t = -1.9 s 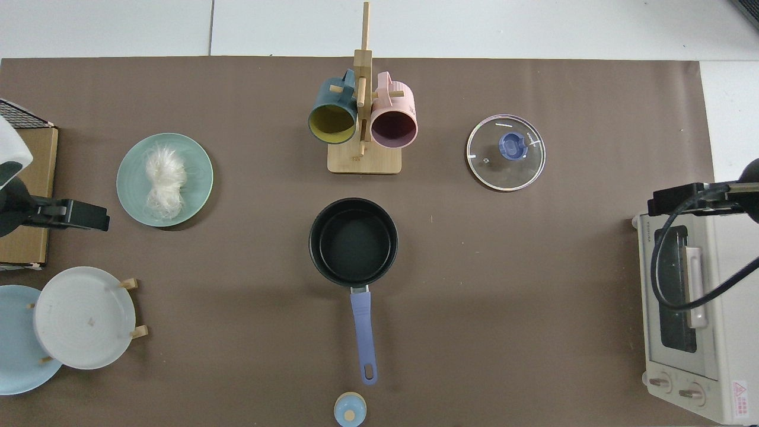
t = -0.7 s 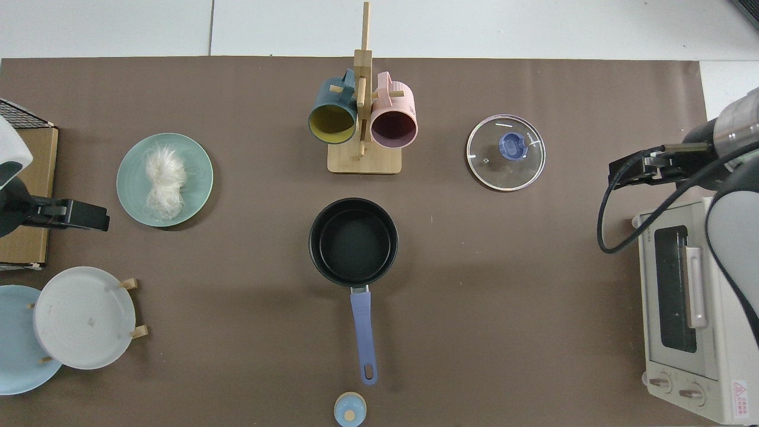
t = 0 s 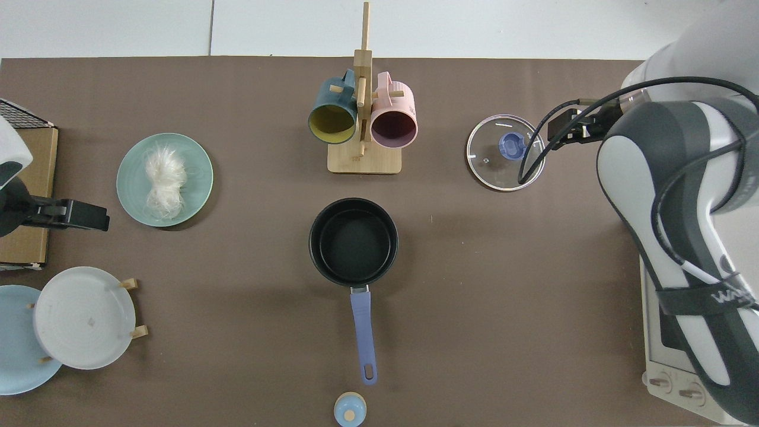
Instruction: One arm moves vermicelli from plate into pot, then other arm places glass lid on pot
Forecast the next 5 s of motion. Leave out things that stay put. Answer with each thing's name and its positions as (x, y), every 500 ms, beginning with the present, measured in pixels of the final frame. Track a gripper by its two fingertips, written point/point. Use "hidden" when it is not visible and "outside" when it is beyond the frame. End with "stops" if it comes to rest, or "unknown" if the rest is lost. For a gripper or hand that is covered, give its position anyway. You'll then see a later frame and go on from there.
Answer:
robot's left gripper: (104, 224)/(40, 221) (104, 224)/(40, 221) (104, 224)/(40, 221) (104, 224)/(40, 221) (104, 224)/(40, 221) (104, 224)/(40, 221) (104, 224)/(40, 221) (104, 224)/(40, 221) (104, 224)/(40, 221) (99, 212)/(35, 209) (145, 163)/(93, 168)
robot's right gripper: (612, 149)/(556, 144) (572, 143)/(523, 139) (548, 146)/(503, 142) (539, 148)/(497, 144) (533, 151)/(492, 148) (530, 152)/(490, 149) (524, 153)/(485, 148) (523, 153)/(483, 148) (528, 150)/(488, 149) (519, 151)/(496, 151) (518, 146)/(499, 146)

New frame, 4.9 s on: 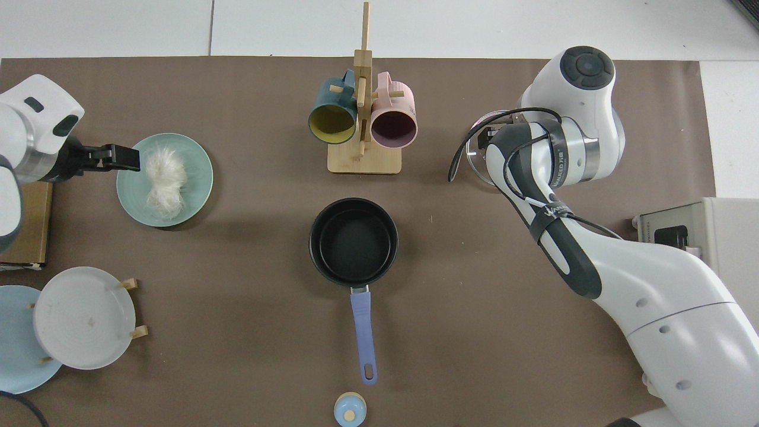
white vermicelli bundle: (165, 181) (165, 181) (165, 181) (167, 183) (156, 173) (197, 196) (273, 222) (328, 240) (345, 246) stops
glass lid with blue knob: (505, 149) (512, 143) (525, 150) (551, 174) (572, 189) (570, 189) (569, 190) (569, 190) (568, 190) (565, 191) (560, 193)
robot's left gripper: (135, 166)/(81, 170) (174, 159)/(130, 167) (185, 170)/(143, 179) (191, 174)/(157, 181) (175, 166)/(154, 171) (196, 180)/(170, 183) (317, 210)/(292, 213) (350, 227)/(328, 229) (370, 233)/(349, 234) (367, 239)/(348, 240) (371, 228)/(336, 231)
robot's right gripper: (518, 148)/(499, 149) (525, 142)/(505, 143) (539, 149)/(517, 150) (564, 172)/(540, 174) (587, 187)/(562, 189) (585, 188)/(560, 190) (585, 188)/(560, 191) (585, 188)/(560, 190) (583, 187)/(559, 190) (580, 189)/(555, 191) (573, 191)/(548, 194)

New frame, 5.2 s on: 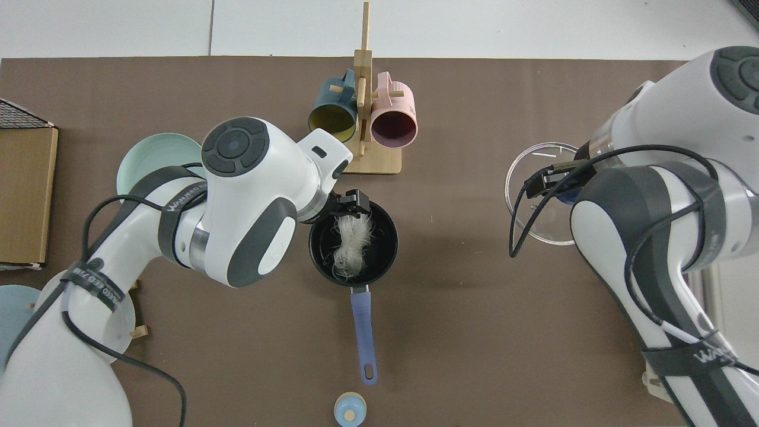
glass lid with blue knob: (557, 193) (513, 204) (428, 228) (373, 242) (357, 241) (352, 241) hidden (352, 241) stops
robot's left gripper: (356, 212)/(309, 217) (252, 189)/(196, 190) (99, 202)/(35, 200) (91, 213)/(29, 208) stops
robot's right gripper: (572, 191)/(547, 194) (529, 202)/(505, 203) (442, 228)/(418, 226) (391, 244)/(368, 240) (372, 238)/(351, 233) (365, 239)/(345, 234) stops

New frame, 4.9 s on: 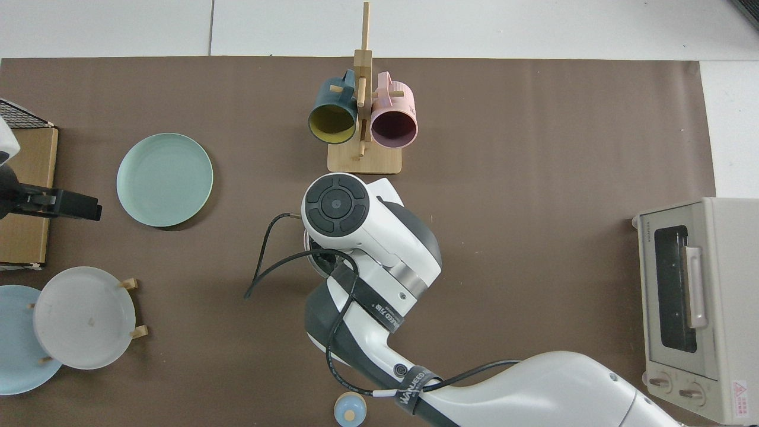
robot's right gripper: (362, 240)/(341, 234) (365, 240)/(345, 235) (365, 240)/(345, 234) (385, 231)/(341, 217) (392, 216)/(340, 205) (492, 198)/(436, 191) (613, 177)/(557, 173) (707, 166)/(649, 163) (756, 199)/(694, 194) (751, 213)/(690, 208) (744, 212)/(678, 211)

